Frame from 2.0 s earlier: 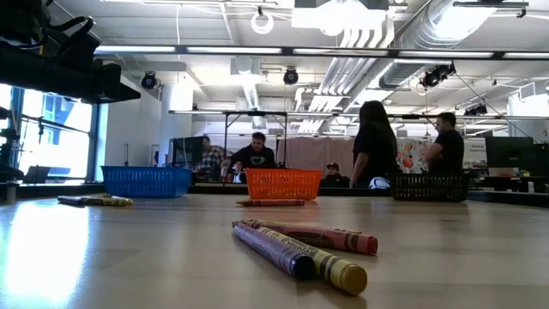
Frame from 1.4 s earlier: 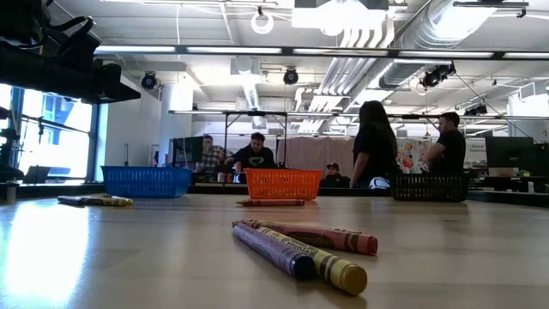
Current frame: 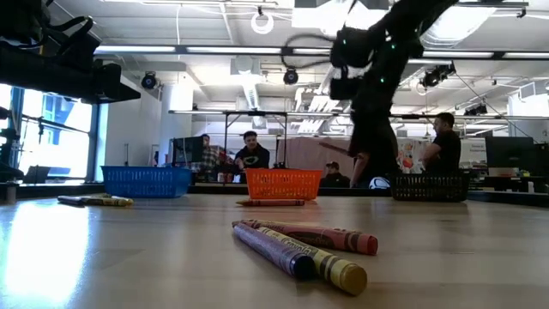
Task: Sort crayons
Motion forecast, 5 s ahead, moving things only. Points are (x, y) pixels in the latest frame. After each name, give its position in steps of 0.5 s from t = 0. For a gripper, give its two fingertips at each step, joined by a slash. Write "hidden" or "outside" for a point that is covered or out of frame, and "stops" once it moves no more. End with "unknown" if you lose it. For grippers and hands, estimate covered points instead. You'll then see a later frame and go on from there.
robot's left gripper: (138, 96)/(141, 96) (138, 96)/(141, 96) (138, 96)/(141, 96) (138, 96)/(141, 96) (138, 96)/(141, 96) (141, 81)/(144, 79) (132, 37)/(132, 31) (177, 28)/(177, 22) (90, 144)/(94, 143) (102, 171)/(108, 171) (98, 183)/(104, 185)
robot's right gripper: (349, 156)/(349, 156) (415, 153)/(415, 153) (427, 155)/(428, 155) (437, 153)/(439, 154) (384, 99)/(387, 102) (359, 51)/(363, 56) (353, 58)/(358, 62) (353, 56)/(358, 62) (378, 74)/(382, 78) (383, 77)/(386, 80) (390, 80)/(393, 83)

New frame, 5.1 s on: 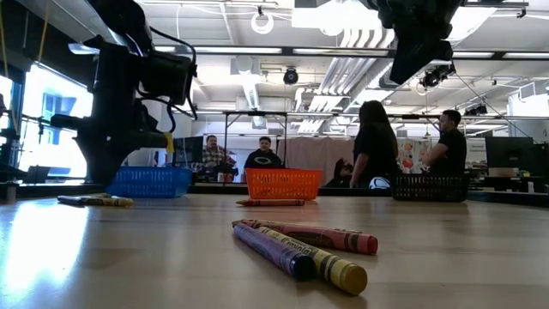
yellow crayon: (96, 197) (96, 197) (96, 187) (127, 167) (239, 115) (274, 130) (292, 175) (315, 194) stops
robot's left gripper: (98, 184)/(103, 186) (97, 197)/(103, 200) (89, 207)/(93, 209) (109, 175)/(110, 175) (266, 76)/(266, 76) (274, 130)/(277, 129) (278, 145)/(282, 143) (298, 133)/(300, 129) (162, 178)/(162, 174) (122, 188)/(115, 186) (115, 180)/(107, 180)
robot's right gripper: (393, 81)/(395, 84) (404, 86)/(406, 88) (410, 88)/(411, 90) (410, 88)/(411, 90) (412, 88)/(413, 90) (411, 89)/(413, 91) (407, 96)/(410, 98) stops

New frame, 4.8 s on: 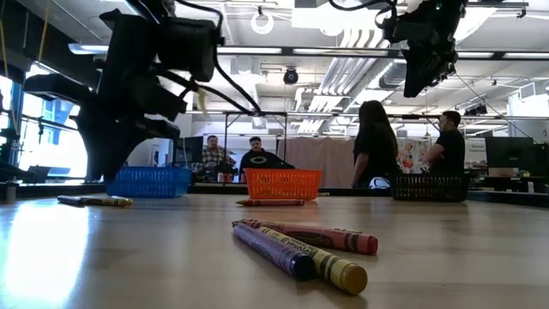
yellow crayon: (116, 200) (116, 200) (116, 200) (116, 200) (118, 200) (124, 200) (133, 195) (186, 159) (279, 107) (289, 145) hidden
robot's left gripper: (106, 181)/(97, 180) (128, 182)/(121, 182) (123, 192)/(116, 192) (123, 196)/(116, 196) (114, 201)/(107, 201) (106, 211)/(99, 212) (107, 211)/(107, 211) (183, 161)/(183, 161) (284, 111)/(284, 111) (287, 155)/(288, 154) (276, 143)/(279, 142)

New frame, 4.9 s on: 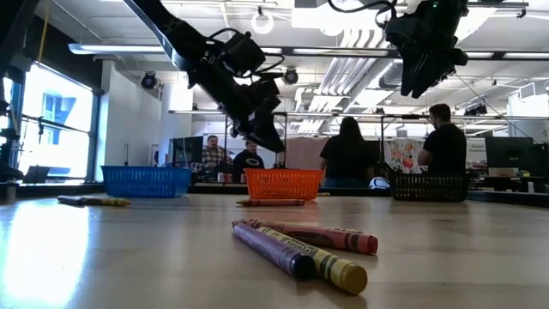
yellow crayon: (105, 202) (105, 202) (105, 202) (105, 202) (105, 202) (105, 202) (105, 202) (110, 192) (119, 176) (276, 108) (283, 154)
yellow crayon: (109, 201) (109, 201) (109, 201) (109, 201) (109, 201) (109, 201) (109, 201) (113, 200) (121, 199) (133, 198) (144, 198)
red crayon: (87, 201) (87, 201) (87, 201) (87, 201) (87, 201) (87, 201) (87, 201) (55, 201) (2, 200) hidden hidden
robot's left gripper: (282, 151)/(285, 150) (171, 123)/(169, 121) (112, 154)/(103, 153) (131, 187)/(122, 188) (125, 203)/(115, 205) (120, 210)/(109, 211) (120, 211)/(109, 212) (110, 212)/(109, 212) (149, 176)/(149, 176) (293, 94)/(293, 94) (297, 143)/(297, 143)

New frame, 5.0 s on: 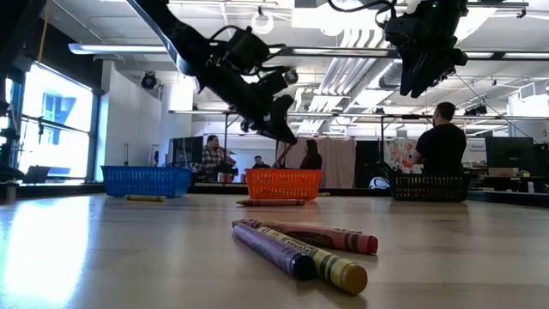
yellow crayon: (144, 198) (154, 197) (161, 197) (163, 197) (163, 197) (163, 197) (163, 197) (162, 197) (164, 195) (250, 135) (281, 167)
robot's left gripper: (297, 143)/(297, 143) (279, 151)/(282, 151) (208, 156)/(205, 155) (183, 187)/(179, 186) (171, 187)/(166, 186) (173, 187)/(166, 187) (174, 188)/(167, 188) (173, 201)/(166, 201) (174, 198)/(174, 198) (257, 133)/(257, 133) (287, 140)/(289, 140)

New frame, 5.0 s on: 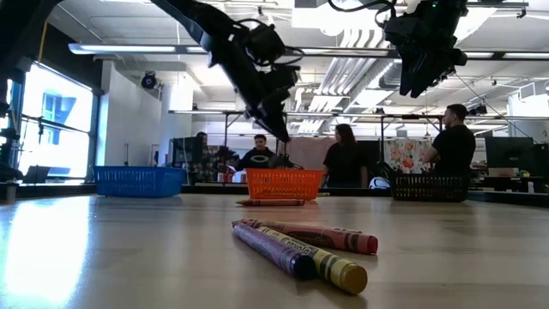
robot's left gripper: (287, 140)/(289, 140) (277, 139)/(277, 138) (258, 162)/(257, 161) (266, 180)/(266, 179) (267, 191)/(268, 191) (279, 206)/(281, 206) (283, 188)/(284, 189) (275, 185)/(275, 187) (271, 191)/(271, 193) (271, 202)/(271, 204) (270, 204)/(270, 204)

